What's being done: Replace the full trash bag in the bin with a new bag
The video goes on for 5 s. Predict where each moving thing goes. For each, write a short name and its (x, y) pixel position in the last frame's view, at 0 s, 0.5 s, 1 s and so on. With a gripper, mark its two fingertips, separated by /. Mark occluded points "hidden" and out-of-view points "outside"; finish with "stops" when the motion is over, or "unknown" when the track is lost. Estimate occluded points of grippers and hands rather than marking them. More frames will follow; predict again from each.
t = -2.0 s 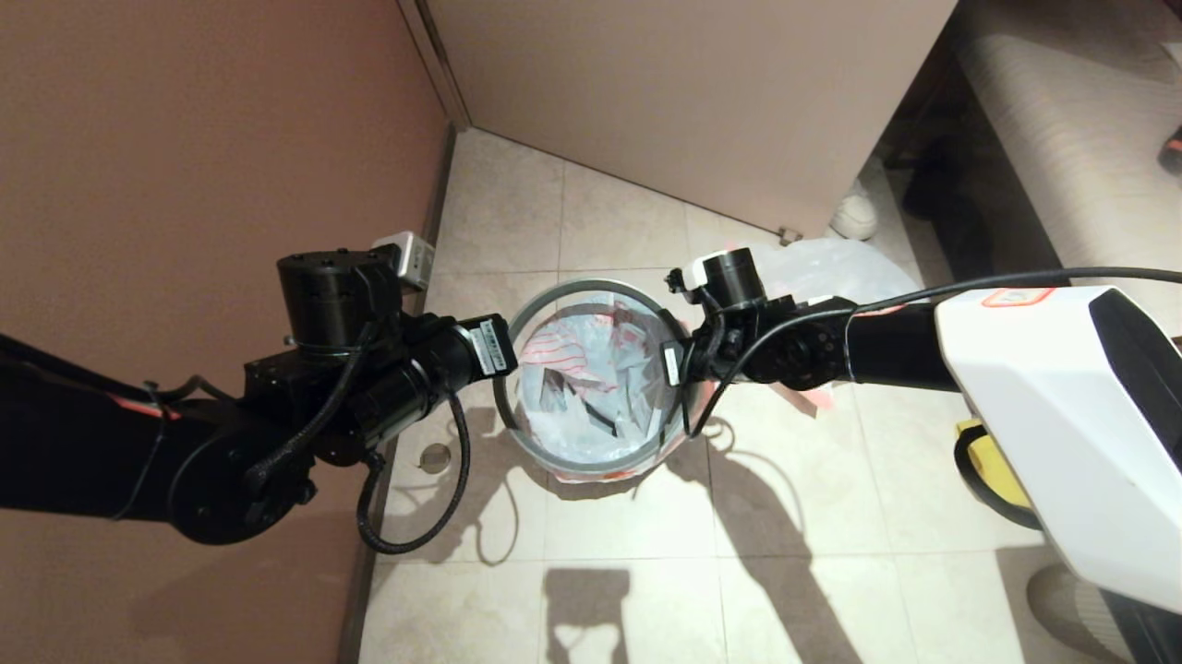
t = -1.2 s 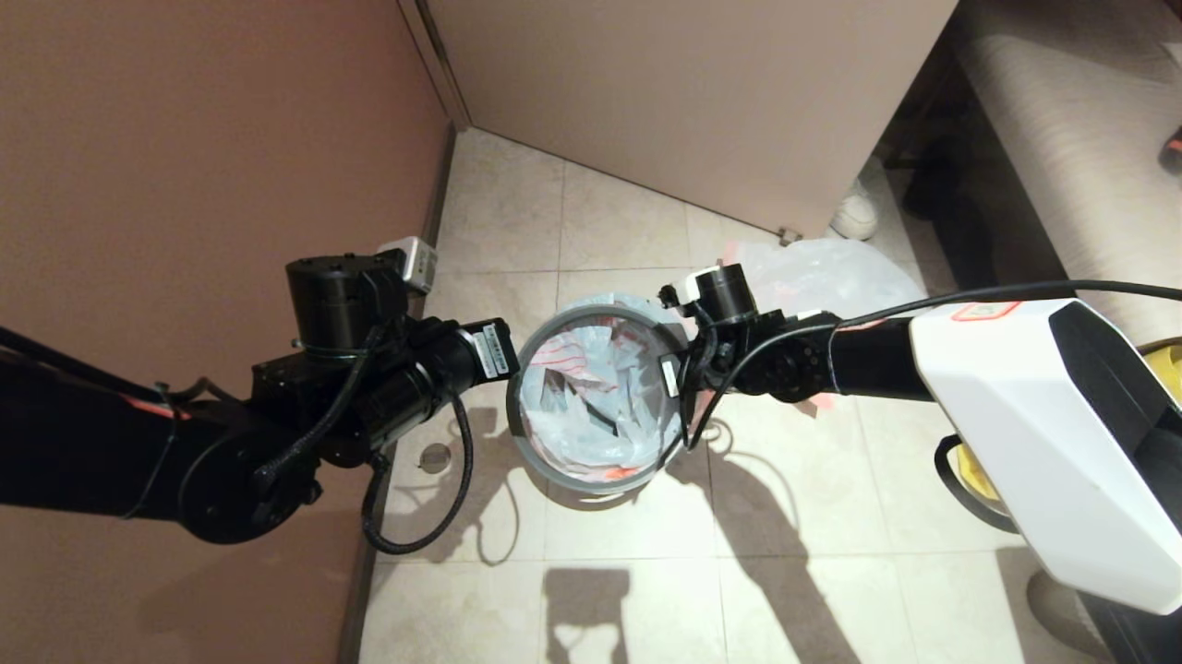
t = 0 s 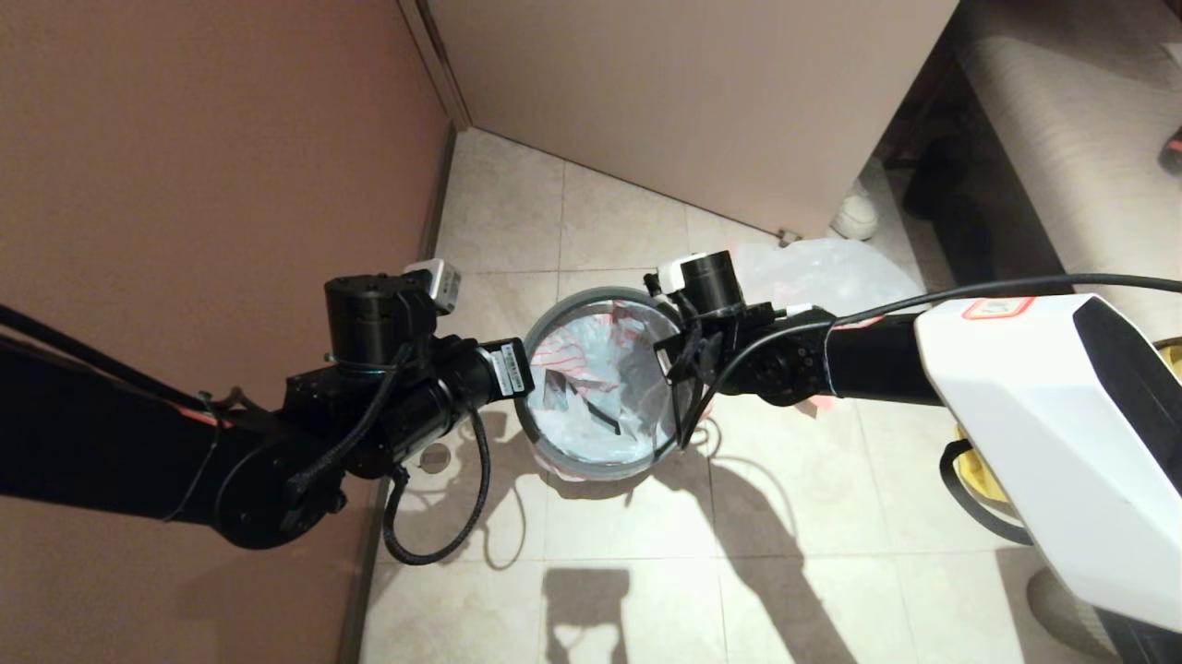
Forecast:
robot's left gripper: (515, 349)/(517, 349) (531, 366)/(532, 366) (529, 369)/(530, 369) (526, 365)/(528, 365) (531, 375)/(532, 375) (531, 377)/(532, 376) (532, 380)/(533, 379) stops

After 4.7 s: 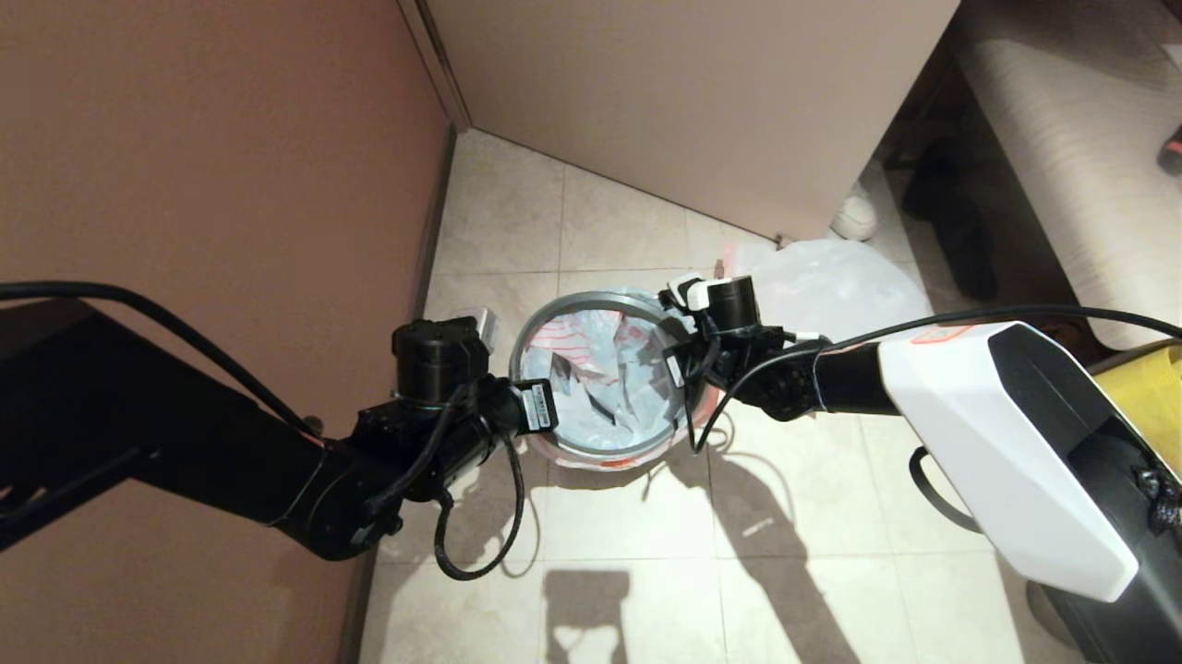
robot's left gripper: (537, 386)/(539, 386) (535, 383)/(536, 383) (534, 382)/(535, 382) (536, 384)/(537, 384) (535, 383)/(536, 383) (532, 381)/(533, 381) (510, 391)/(511, 390) (510, 394)/(511, 393) (486, 398)/(487, 398) (503, 391)/(503, 391) (534, 377)/(535, 377)
robot's right gripper: (691, 346)/(696, 344) (693, 334)/(699, 331) (695, 340)/(701, 337) (690, 342)/(696, 340) (676, 346)/(713, 332) (675, 342)/(728, 325) (693, 348)/(695, 348) (667, 355)/(668, 355) stops

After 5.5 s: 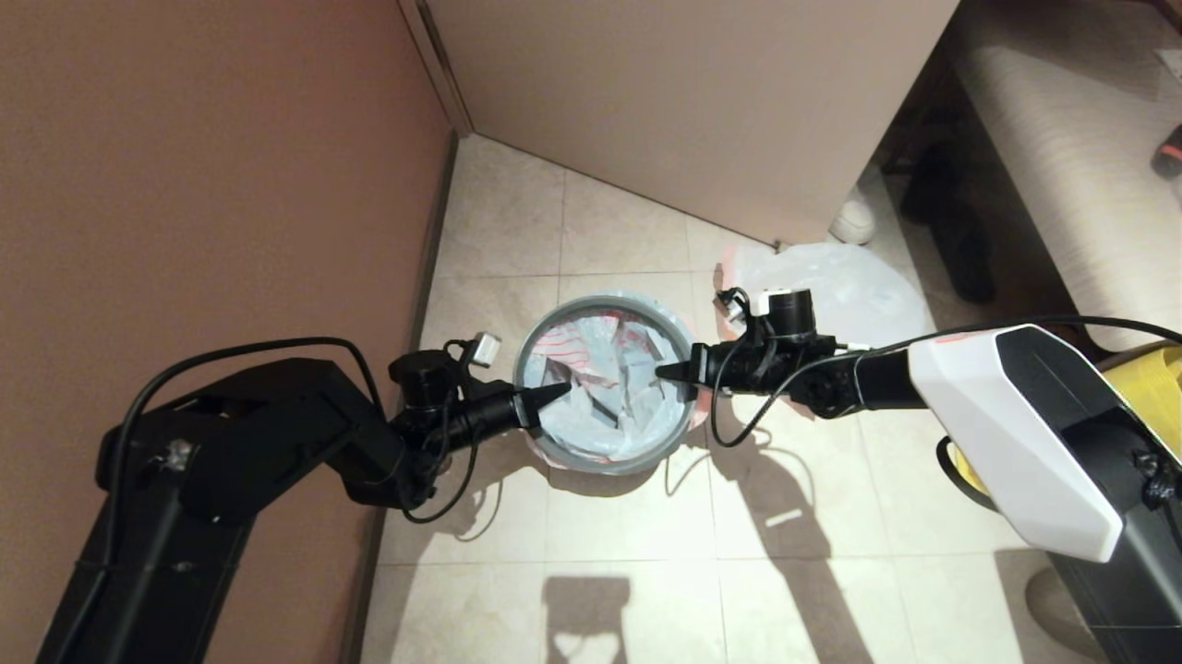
robot's left gripper: (560, 399)/(561, 399) (552, 395)/(552, 395) (539, 330)/(539, 330) (597, 386)/(598, 386) (668, 472)/(669, 473) (670, 444)/(672, 445) (544, 348)/(545, 348) (545, 321)/(546, 321) (539, 309)/(541, 310) stops
robot's right gripper: (668, 371)/(669, 371) (674, 358)/(674, 358) (666, 341)/(667, 341) (653, 319)/(655, 319) (660, 306)/(662, 306) (663, 283)/(665, 282) (677, 296)/(679, 295) (670, 331)/(710, 312) (675, 349)/(713, 331) (693, 339)/(699, 335) (685, 327)/(692, 324)

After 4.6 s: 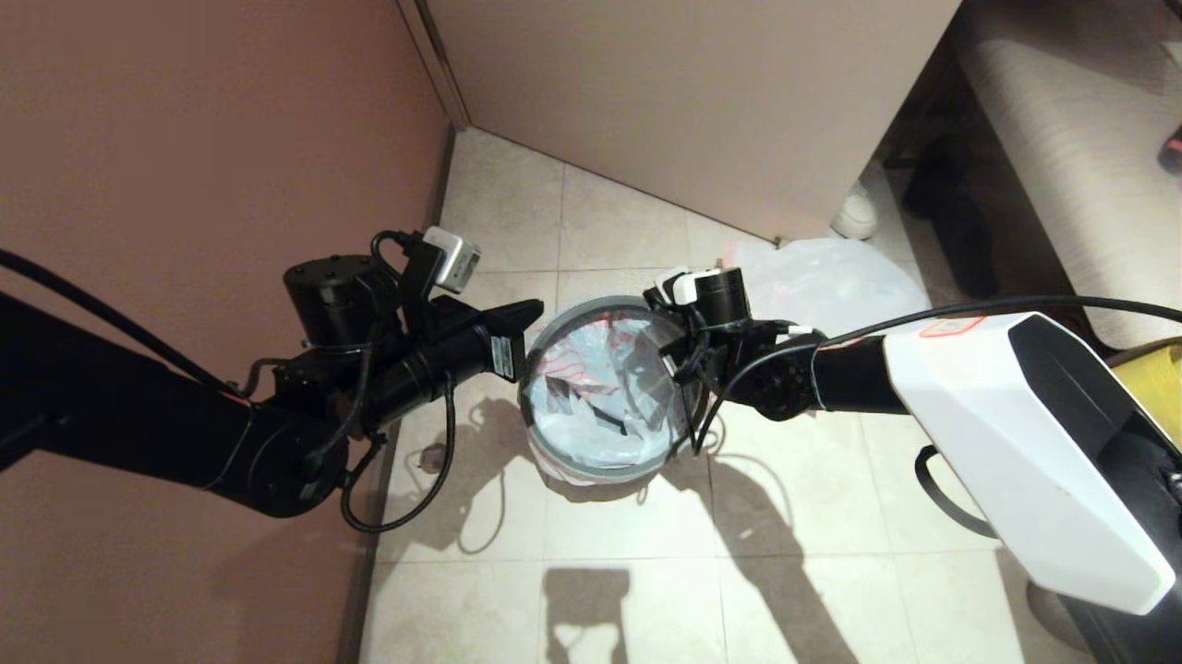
robot's right gripper: (692, 334)/(698, 331) (683, 327)/(689, 324) (680, 331)/(685, 328) (667, 332)/(689, 321) (661, 337)/(709, 312) (685, 329)/(688, 328) (676, 323)/(679, 322) (687, 328)/(689, 326) (685, 335)/(688, 334) (674, 351)/(677, 349) (666, 337)/(669, 336)

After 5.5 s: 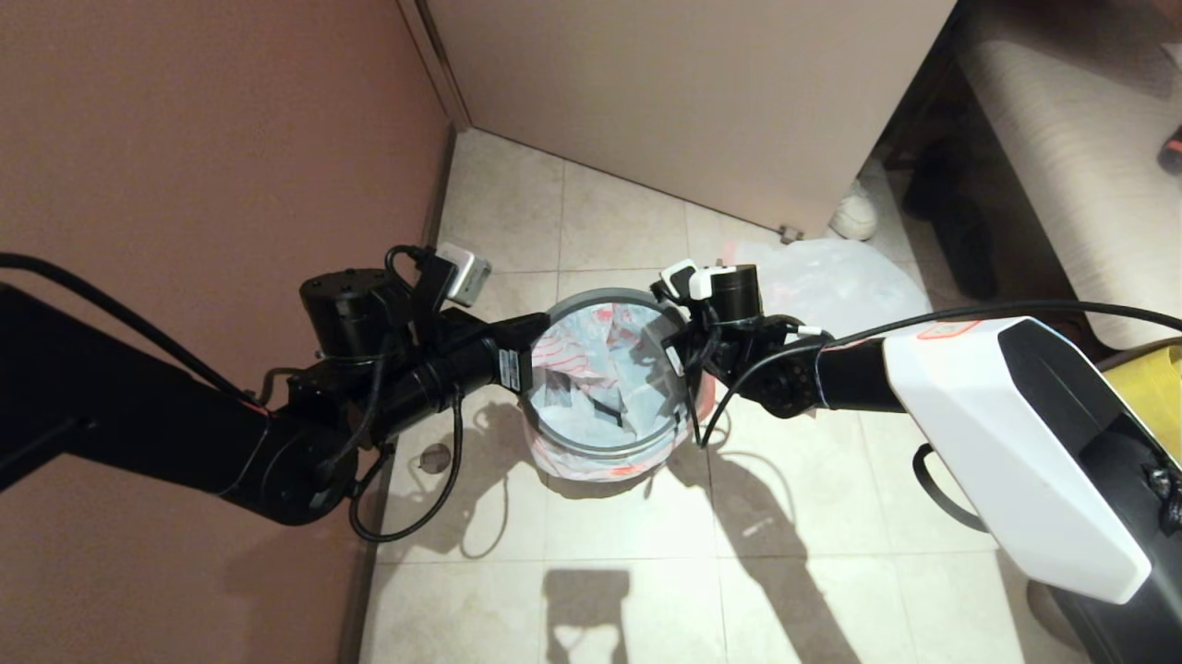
robot's left gripper: (543, 320)/(544, 321) (544, 324)/(545, 325) (544, 324)/(545, 325) (544, 324)/(545, 325) (541, 324)/(542, 324) (534, 361)/(535, 361) (540, 401)/(541, 401) (541, 402)/(541, 403) (543, 401)/(544, 402) (543, 402)/(544, 402) (539, 391)/(540, 392)
robot's right gripper: (689, 326)/(691, 325) (690, 334)/(693, 333) (686, 341)/(689, 339) (666, 349)/(694, 334) (662, 339)/(716, 322) (681, 378)/(682, 378) (674, 390)/(675, 390) (662, 387)/(663, 387) (648, 403)/(649, 404) stops

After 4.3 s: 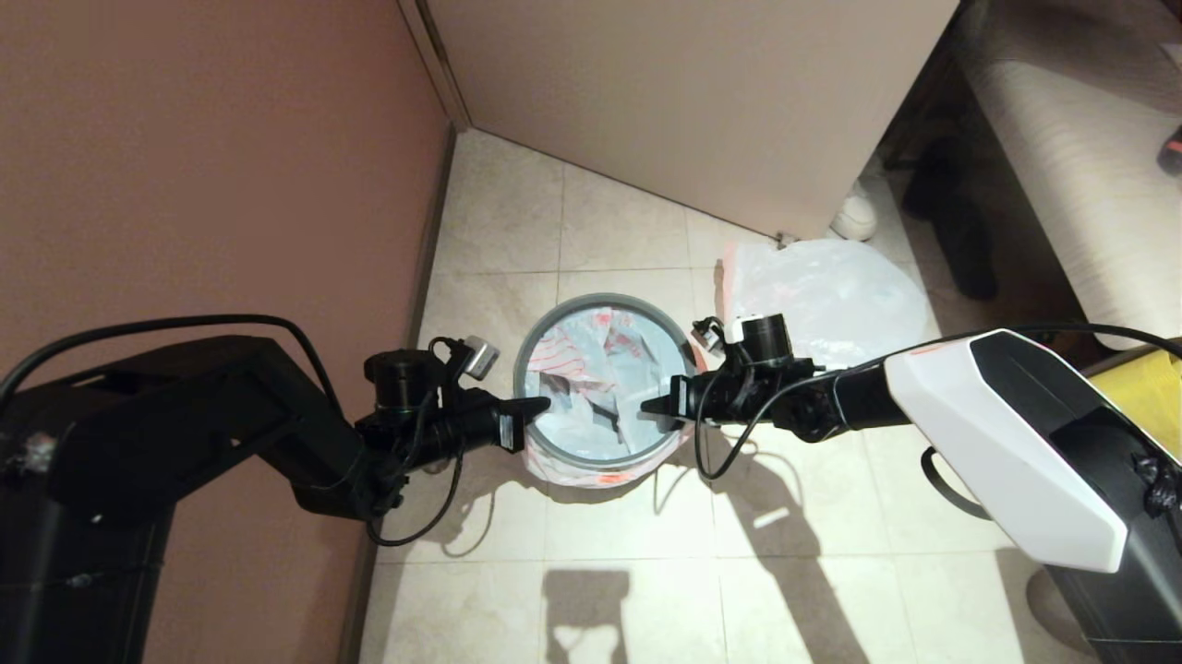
robot's left gripper: (543, 403)/(544, 403) (540, 395)/(540, 396) (542, 364)/(543, 365) (492, 315)/(493, 315) (352, 275)/(354, 275) (15, 293)/(18, 292) outside outside outside outside outside
robot's right gripper: (647, 405)/(648, 406) (648, 400)/(649, 400) (660, 379)/(661, 379) (761, 332)/(763, 332) (983, 364)/(985, 365) outside outside outside outside outside outside

